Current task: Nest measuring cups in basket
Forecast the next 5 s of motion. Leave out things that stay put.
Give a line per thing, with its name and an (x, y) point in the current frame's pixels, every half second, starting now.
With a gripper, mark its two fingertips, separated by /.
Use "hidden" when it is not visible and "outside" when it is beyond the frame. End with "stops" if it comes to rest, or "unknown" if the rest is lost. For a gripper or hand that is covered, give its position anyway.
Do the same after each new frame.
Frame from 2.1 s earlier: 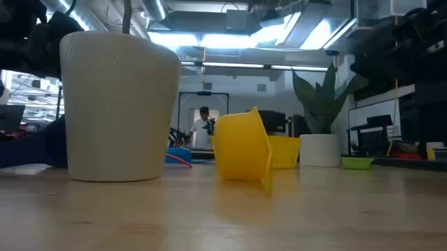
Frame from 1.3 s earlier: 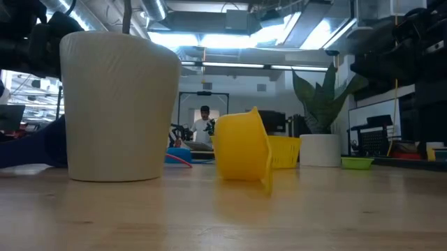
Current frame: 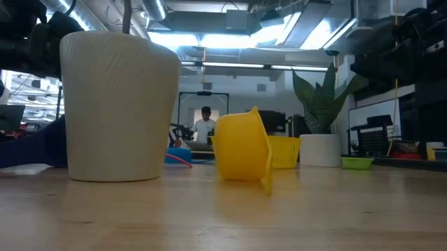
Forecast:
yellow measuring cup: (243, 148) (243, 148) (243, 148) (243, 148) (243, 148) (243, 148) (243, 148) (243, 148) (243, 147) (251, 129) (266, 98)
robot's right gripper: (355, 75)/(351, 77) (355, 66)/(352, 71) (357, 61)/(350, 73) (370, 16)/(356, 30) (331, 5)/(320, 14) (295, 61)/(286, 61) (264, 98)/(255, 92) (254, 141)/(244, 133) (240, 153)/(229, 144) (236, 152)/(230, 147) (237, 142)/(234, 140)

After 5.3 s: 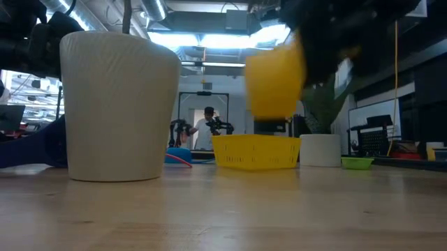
robot's left gripper: (124, 75)/(118, 70) (124, 75)/(118, 70) (124, 75)/(118, 70) (124, 75)/(118, 70) (124, 75)/(118, 70) (124, 75)/(118, 70) (124, 75)/(118, 70) (126, 59)/(122, 51) (124, 59)/(122, 50) (113, 69)/(112, 58) (56, 88)/(63, 76)
robot's right gripper: (267, 101)/(264, 101) (424, 68)/(418, 74) outside outside outside outside outside (444, 129)/(423, 136) (429, 121)/(410, 129) stops

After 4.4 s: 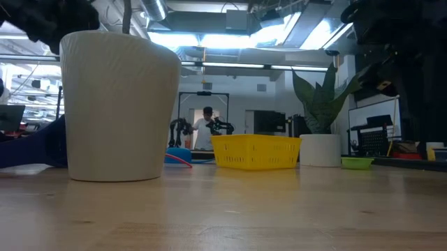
robot's left gripper: (115, 70)/(114, 59) (74, 83)/(79, 70) (27, 106)/(34, 97) (18, 124)/(24, 120) (26, 129)/(34, 127) (27, 136)/(37, 134) (12, 136)/(19, 134) (9, 137)/(16, 135) outside outside/(0, 136) (14, 152)/(20, 154)

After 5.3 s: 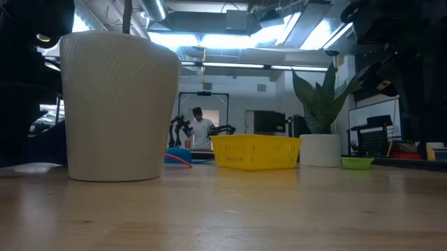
dark blue measuring cup: (46, 145) (51, 137) (57, 125) hidden (185, 84) (203, 89) (207, 87) (207, 86) (208, 85) (217, 81) (256, 53)
robot's left gripper: (9, 160)/(12, 163) (16, 160)/(16, 160) (72, 117)/(72, 117) (128, 100)/(128, 100) (175, 99)/(175, 99) (197, 105)/(197, 105) (201, 100)/(201, 100) (203, 98)/(203, 98) (203, 97)/(203, 96) (202, 100)/(203, 96) (201, 103)/(203, 98)
robot's right gripper: (429, 120)/(409, 128) (429, 121)/(409, 128) (381, 121)/(366, 123) (282, 76)/(278, 78) (249, 44)/(251, 46) (232, 66)/(236, 68) (224, 86)/(228, 88) (216, 84)/(220, 87) (209, 88)/(210, 89) (213, 86)/(214, 87) (254, 56)/(255, 57)

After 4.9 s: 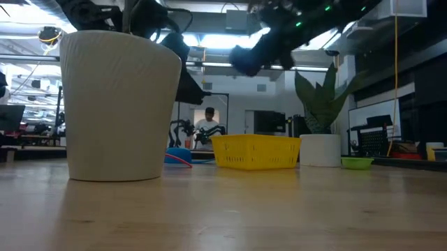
dark blue measuring cup: (244, 61) (303, 22) hidden hidden hidden hidden hidden hidden hidden hidden hidden
robot's left gripper: (201, 103)/(203, 97) (201, 103)/(204, 99) (201, 103)/(204, 99) (201, 103)/(204, 98) (201, 103)/(204, 98) (201, 103)/(204, 98) (201, 103)/(204, 98) (201, 103)/(204, 98) (202, 102)/(204, 99) (203, 91)/(206, 89) (173, 105)/(177, 104)
robot's right gripper: (244, 67)/(245, 68) (290, 20)/(290, 24) (385, 47)/(387, 51) outside outside outside outside outside (444, 111)/(443, 124) (368, 95)/(366, 107) (335, 78)/(331, 90)

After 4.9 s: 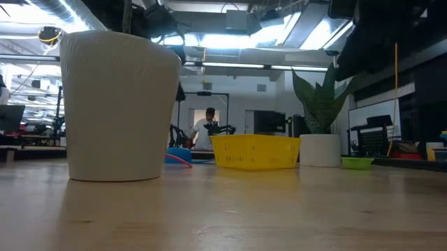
orange measuring cup: hidden hidden hidden hidden hidden hidden hidden hidden hidden (166, 124) (193, 92)
robot's left gripper: (181, 100)/(184, 99) (157, 112)/(160, 112) (150, 122)/(153, 123) (149, 132)/(151, 133) (145, 139)/(146, 140) (145, 143)/(146, 145) (147, 142)/(148, 143) (144, 156)/(144, 159) (149, 154)/(149, 155) (177, 123)/(177, 123) (207, 87)/(207, 86)
robot's right gripper: (337, 78)/(333, 91) (335, 77)/(331, 90) (335, 77)/(331, 90) (335, 77)/(331, 90) (335, 77)/(331, 90) (335, 77)/(331, 90) (335, 77)/(331, 90) (335, 77)/(331, 90) (334, 76)/(330, 89) (310, 71)/(312, 80) (273, 47)/(281, 56)

